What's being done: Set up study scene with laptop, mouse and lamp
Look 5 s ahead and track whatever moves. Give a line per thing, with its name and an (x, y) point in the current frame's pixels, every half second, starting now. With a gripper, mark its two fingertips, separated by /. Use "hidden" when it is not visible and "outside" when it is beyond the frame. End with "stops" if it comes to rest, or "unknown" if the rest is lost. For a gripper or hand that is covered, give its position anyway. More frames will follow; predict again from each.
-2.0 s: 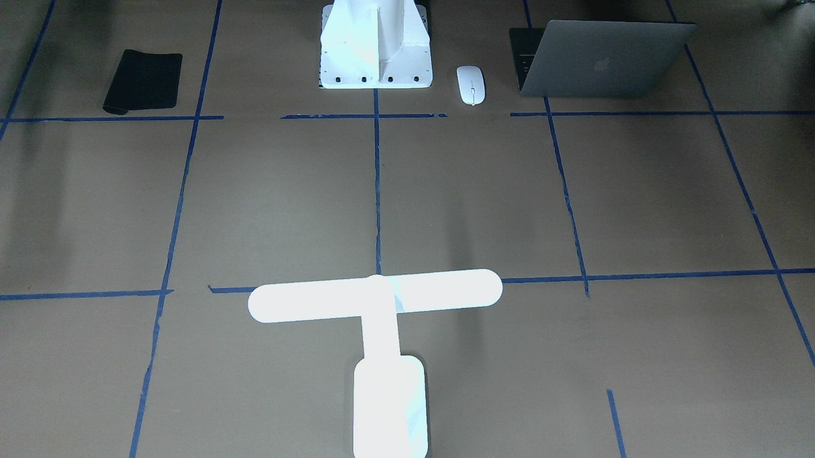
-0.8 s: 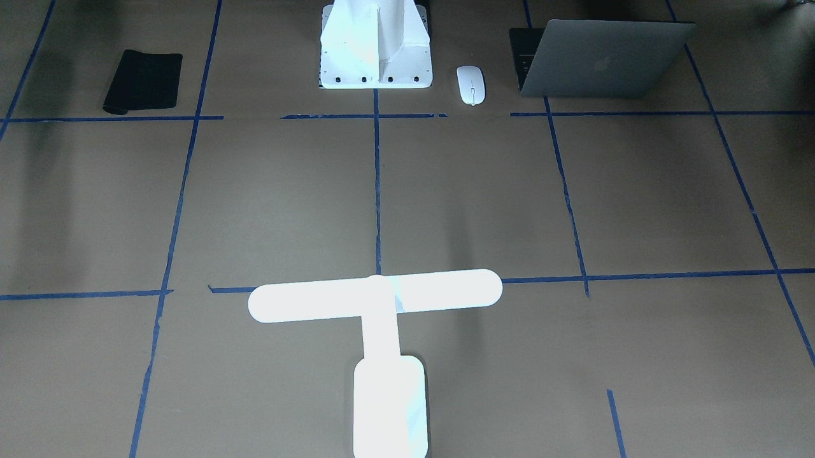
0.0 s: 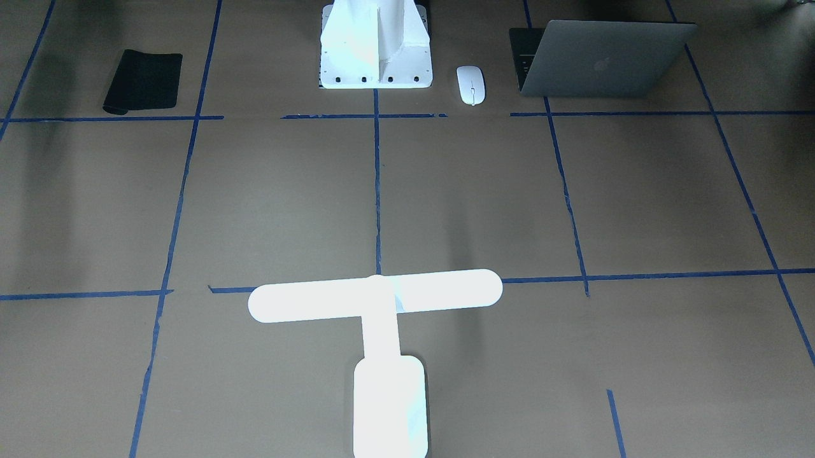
robot's left gripper: outside outside/(795, 153) (773, 132)/(723, 103) (710, 94)/(677, 54) (648, 67)/(630, 21) (631, 46)/(620, 1) (642, 50)/(632, 7) (642, 55)/(632, 13) (639, 58)/(630, 18) (636, 55)/(629, 25) (632, 49)/(629, 37)

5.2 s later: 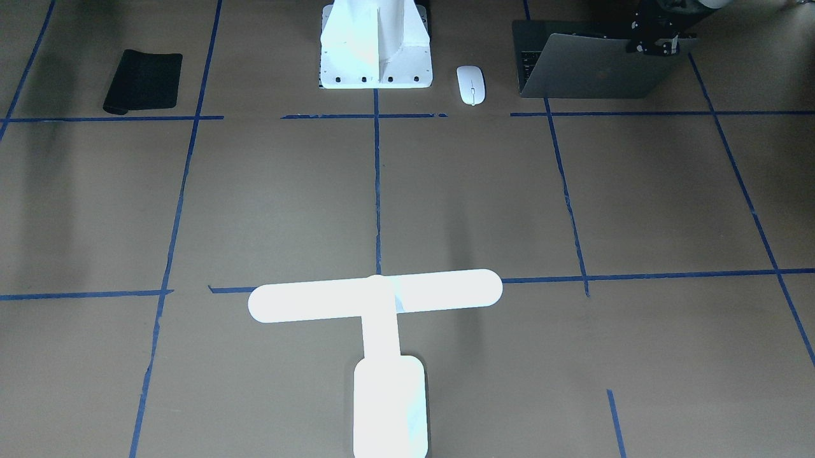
gray laptop: (595, 60) (593, 61) (593, 75) (591, 92) (589, 108) (574, 131) (533, 167) (492, 203) (461, 232) (454, 243) (447, 254)
robot's left gripper: (631, 49)/(628, 38) (628, 53)/(626, 44) (640, 56)/(640, 55) (638, 64)/(638, 63) (624, 87)/(623, 87) (614, 102)/(614, 101) (584, 153)/(583, 152) (538, 199)/(537, 198) (467, 241)/(467, 240) (454, 261)/(453, 259) (489, 274)/(486, 256)

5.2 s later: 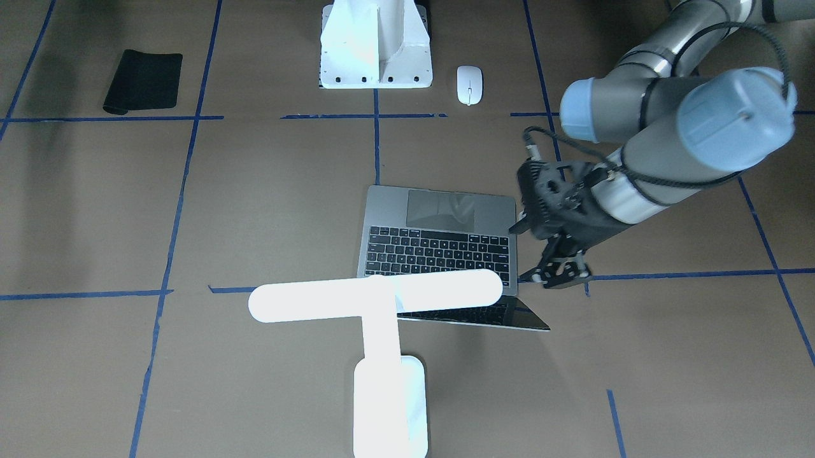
robot's left gripper: (520, 272)/(513, 240) (632, 221)/(601, 171) (744, 184)/(693, 154) outside/(795, 134) outside/(812, 129) stops
robot's right gripper: outside outside outside outside (2, 110)/outside (53, 91)/(12, 99) (92, 96)/(54, 102) (101, 100)/(66, 107) (94, 90)/(62, 99) (104, 86)/(72, 94) (118, 89)/(86, 96)

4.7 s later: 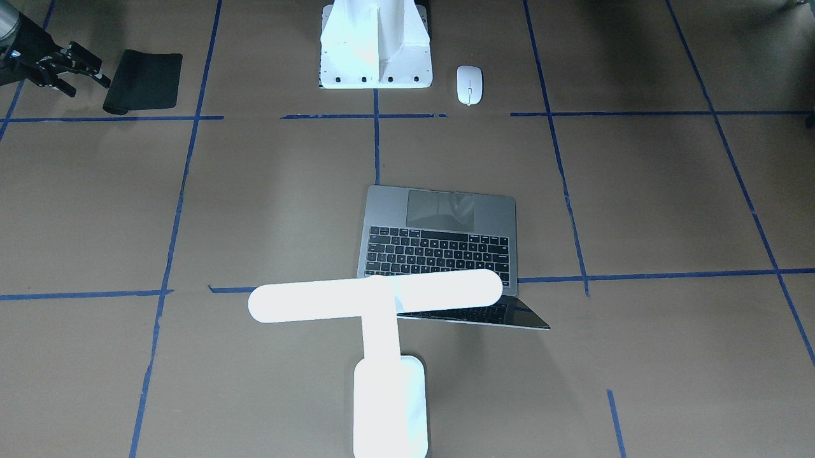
black mouse pad: (144, 81) (144, 81) (145, 81) (158, 88) (177, 98) (218, 130) (271, 173) (324, 226) (315, 242) stops
robot's right gripper: (109, 86)/(76, 94) (124, 91)/(91, 98) (126, 94)/(103, 99) (124, 92)/(123, 92) (146, 93)/(145, 93) (181, 124)/(180, 125) (244, 169)/(243, 169) (296, 228)/(296, 228) (283, 250)/(283, 250) (289, 253)/(279, 254) (283, 249)/(246, 251)

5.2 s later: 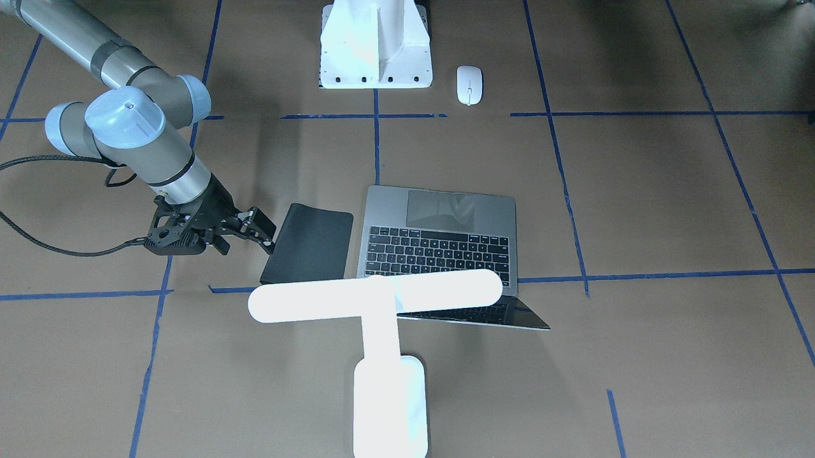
robot's left gripper: outside/(814, 120) outside/(787, 114) (754, 150)/(700, 135) (639, 134)/(590, 125) (551, 102)/(508, 98) (508, 75)/(469, 71) (503, 73)/(465, 69) (493, 78)/(456, 75) (489, 85)/(452, 82) (484, 88)/(459, 86) (483, 87)/(459, 85)
robot's right gripper: (271, 251)/(230, 251) (220, 234)/(168, 237) (95, 220)/(33, 232) outside outside stops

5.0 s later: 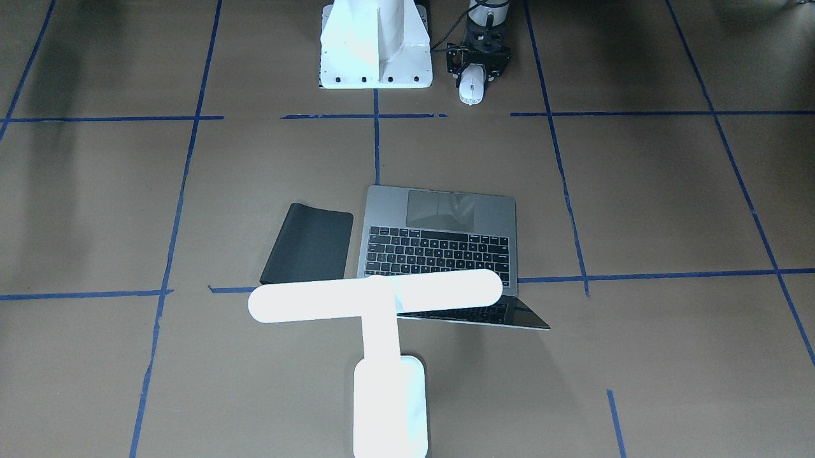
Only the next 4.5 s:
white computer mouse: (472, 84) (468, 82) (453, 92) (416, 123) (373, 165) (326, 212) (294, 247) (296, 253) stops
robot's left gripper: (483, 87)/(459, 85) (481, 83)/(457, 80) (470, 91)/(444, 87) (433, 124)/(405, 119) (380, 170)/(350, 165) (325, 226)/(295, 223) (307, 250)/(276, 248) (315, 248)/(269, 246) (328, 248)/(280, 245) (413, 223)/(367, 216)

